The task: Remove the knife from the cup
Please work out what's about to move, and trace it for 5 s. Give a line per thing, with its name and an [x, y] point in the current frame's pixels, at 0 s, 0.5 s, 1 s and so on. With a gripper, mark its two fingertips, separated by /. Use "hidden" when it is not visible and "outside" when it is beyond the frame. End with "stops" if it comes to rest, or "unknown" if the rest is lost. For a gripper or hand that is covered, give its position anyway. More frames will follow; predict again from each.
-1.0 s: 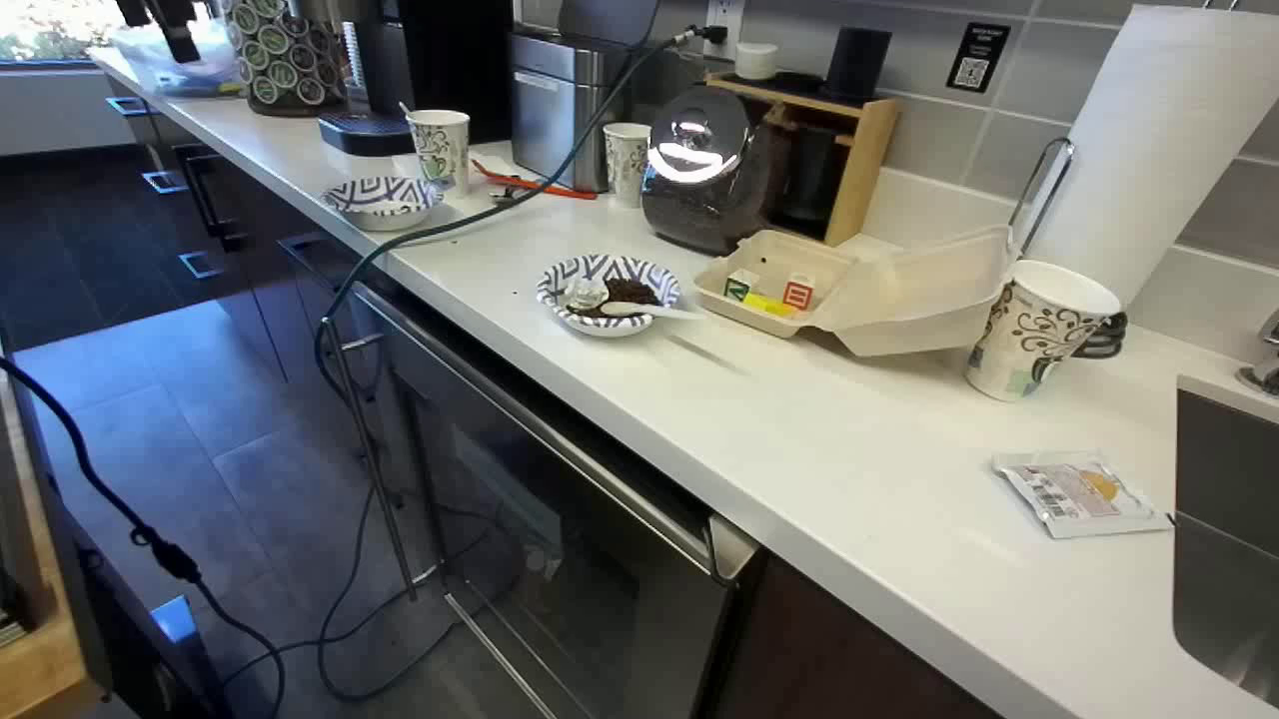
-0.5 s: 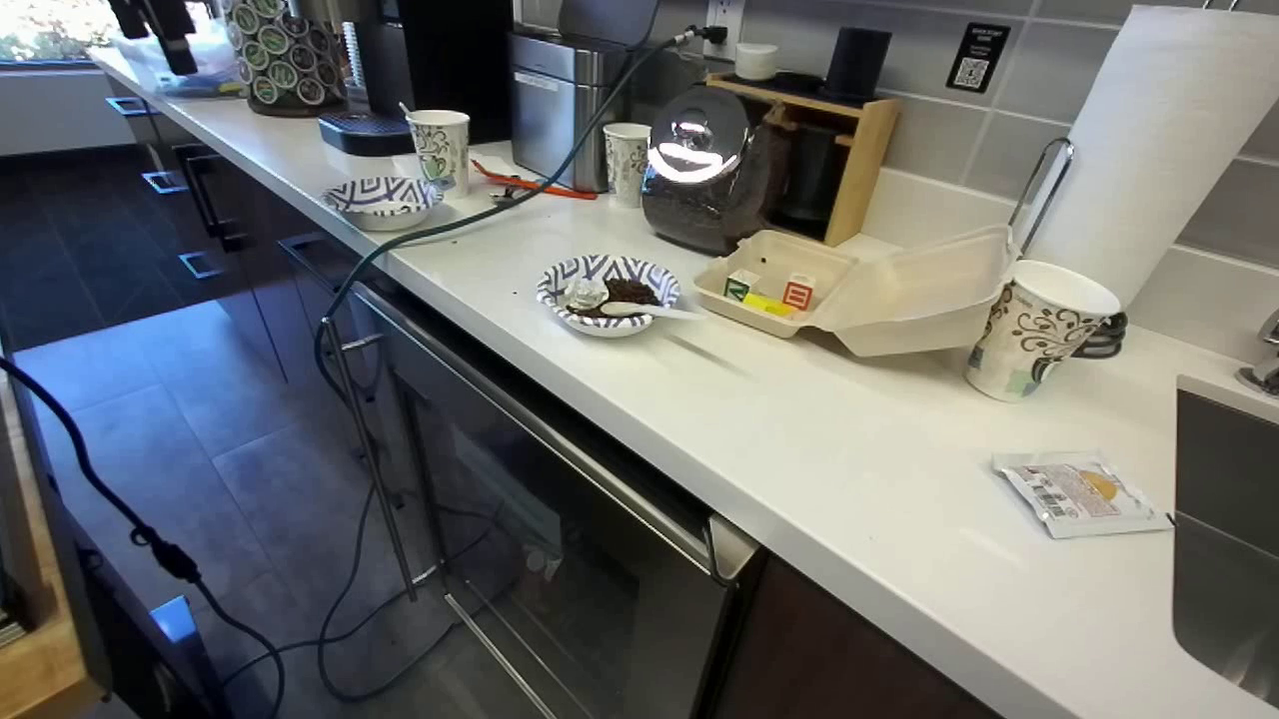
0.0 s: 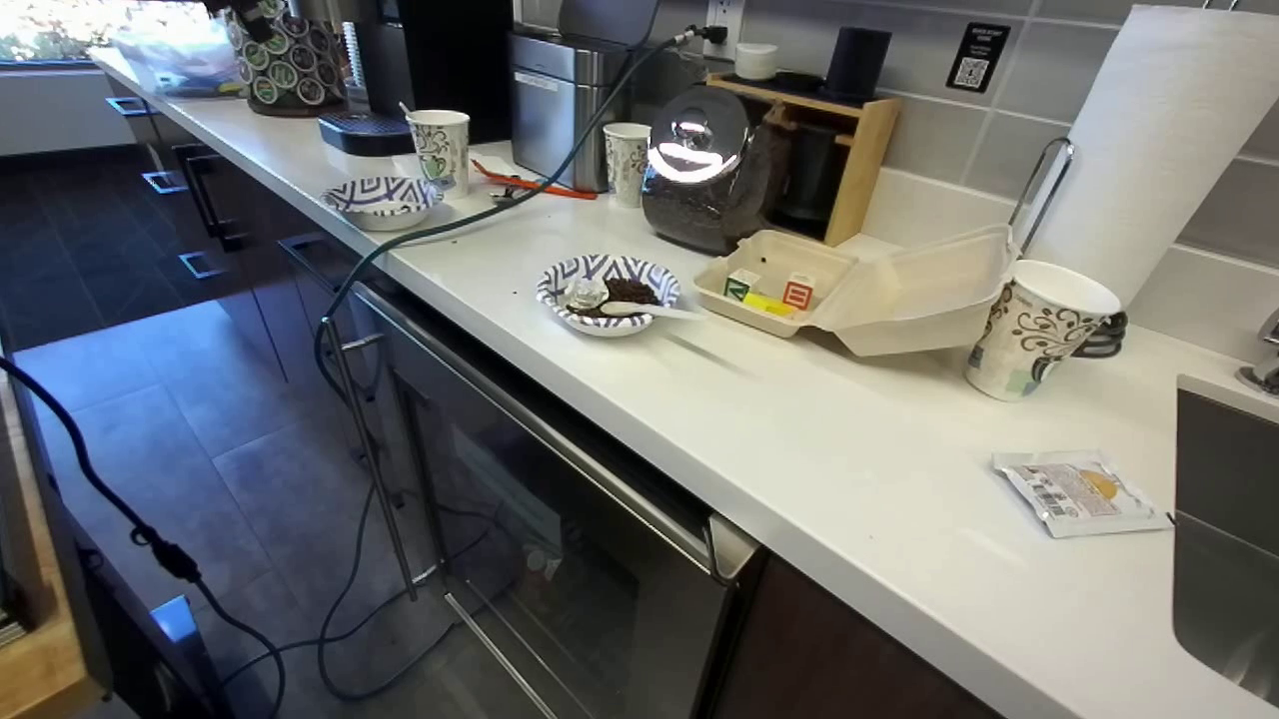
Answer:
gripper: [266, 39]/[221, 11] [336, 70]/[297, 56] [374, 72]/[343, 62] [376, 79]/[348, 68] [387, 95]/[359, 82] [401, 104]/[372, 92] [419, 109]/[392, 99] [420, 122]/[397, 113] [422, 121]/[402, 113] [424, 121]/[407, 114] [422, 118]/[418, 117]

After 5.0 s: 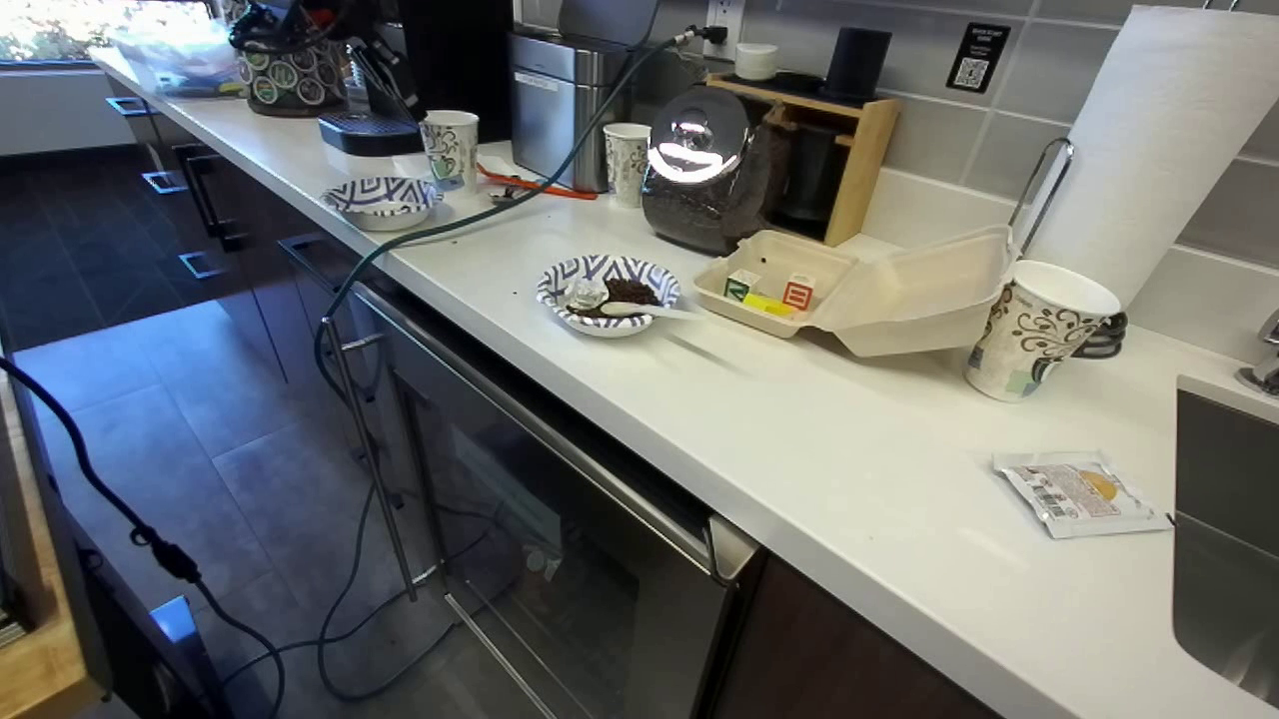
white plastic knife: [438, 142] [434, 129] [434, 90] [441, 47] [448, 34] [477, 41] [498, 52] [498, 50] [561, 132] [596, 224] [588, 250]
gripper: [422, 118]/[418, 117] [417, 109]/[413, 108] [408, 66]/[404, 65] [408, 10]/[404, 11] outside outside [457, 1]/outside [456, 3]/outside [537, 89]/[539, 81] [579, 186]/[584, 178] [573, 214]/[579, 207]

